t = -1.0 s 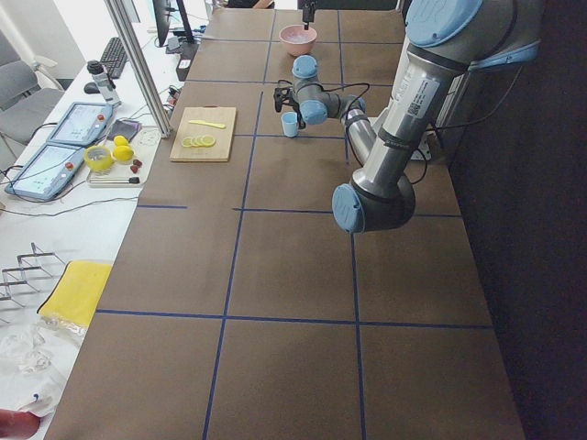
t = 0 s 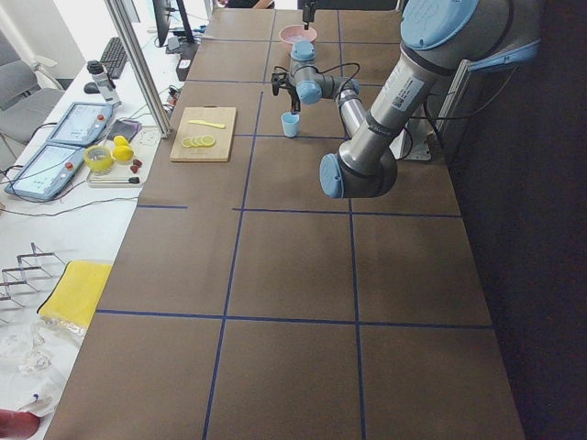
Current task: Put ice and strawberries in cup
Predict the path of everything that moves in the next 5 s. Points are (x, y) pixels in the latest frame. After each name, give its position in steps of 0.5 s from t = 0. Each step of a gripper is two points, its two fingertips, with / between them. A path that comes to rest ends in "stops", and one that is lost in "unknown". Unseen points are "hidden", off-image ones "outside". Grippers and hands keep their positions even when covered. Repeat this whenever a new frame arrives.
left gripper: (294, 114)/(297, 113) (294, 119)/(296, 118) (293, 124)/(295, 123) (291, 139)/(293, 138) (282, 177)/(286, 177) (265, 235)/(273, 236) (261, 279)/(270, 280) (273, 306)/(282, 306) (274, 317)/(281, 315) (272, 322)/(276, 319) (273, 325)/(276, 321)
right gripper: (305, 29)/(307, 29) (305, 28)/(307, 28) (305, 27)/(307, 27) (305, 22)/(306, 22) (304, 17)/(305, 17) outside outside outside outside outside outside

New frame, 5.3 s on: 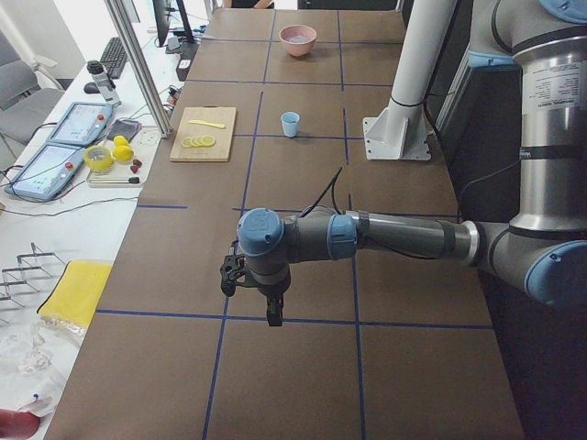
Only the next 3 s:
left gripper: (274, 326)/(276, 323) (275, 324)/(277, 320) (277, 321)/(277, 317) (278, 318)/(278, 315) (280, 323)/(280, 319) (283, 328)/(283, 325) (285, 333)/(285, 329)

